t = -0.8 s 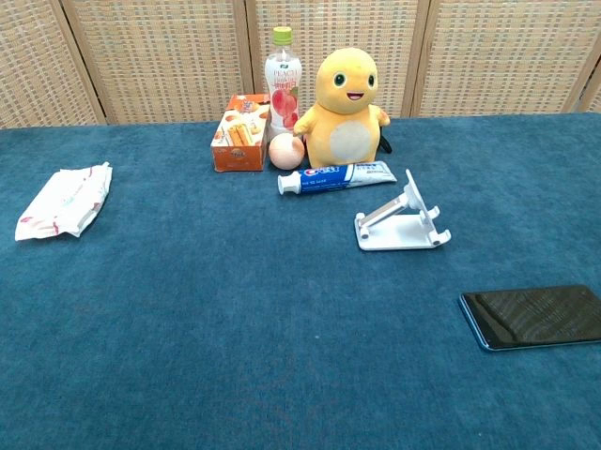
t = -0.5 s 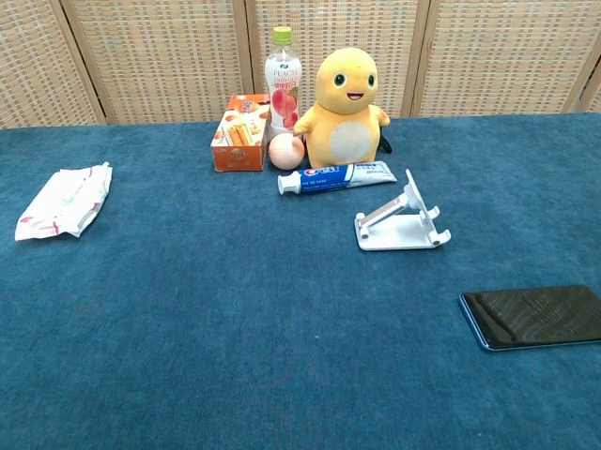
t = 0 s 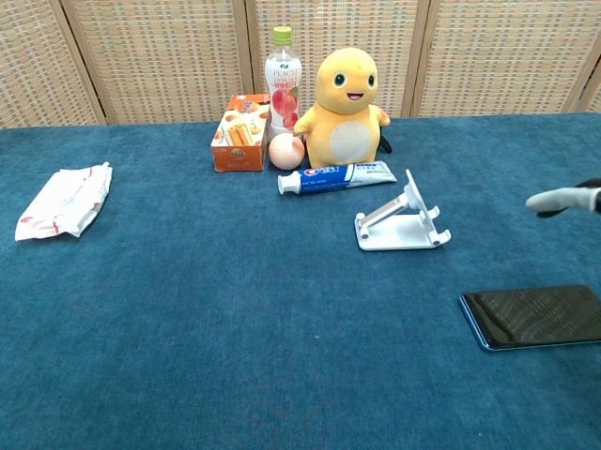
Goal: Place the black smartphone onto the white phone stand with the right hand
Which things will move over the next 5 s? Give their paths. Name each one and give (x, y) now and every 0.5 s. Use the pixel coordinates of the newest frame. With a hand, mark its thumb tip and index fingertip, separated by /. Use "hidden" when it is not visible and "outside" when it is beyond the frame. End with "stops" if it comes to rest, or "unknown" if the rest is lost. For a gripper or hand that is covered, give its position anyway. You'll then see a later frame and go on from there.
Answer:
black smartphone: (538, 317) (538, 317) (538, 317) (539, 318) (538, 318) (521, 282) (497, 214) (478, 154) (438, 162) (416, 170) (412, 174)
right robot hand: (599, 314)/(527, 203) (532, 359)/(455, 265) (530, 360)/(461, 277) (528, 361)/(467, 288) (523, 358)/(468, 291) (510, 310)/(464, 245) (494, 225)/(461, 166) (472, 156)/(447, 108) (431, 168)/(404, 121) (406, 173)/(382, 130) (400, 175)/(378, 135)

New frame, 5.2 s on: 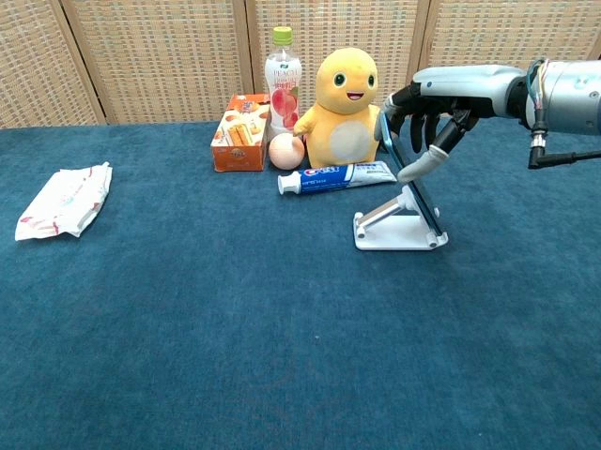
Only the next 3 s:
right robot hand: (398, 177)/(377, 138) (404, 188)/(381, 147) (406, 189)/(377, 147) (421, 199)/(379, 132) (442, 175)/(397, 99) outside outside

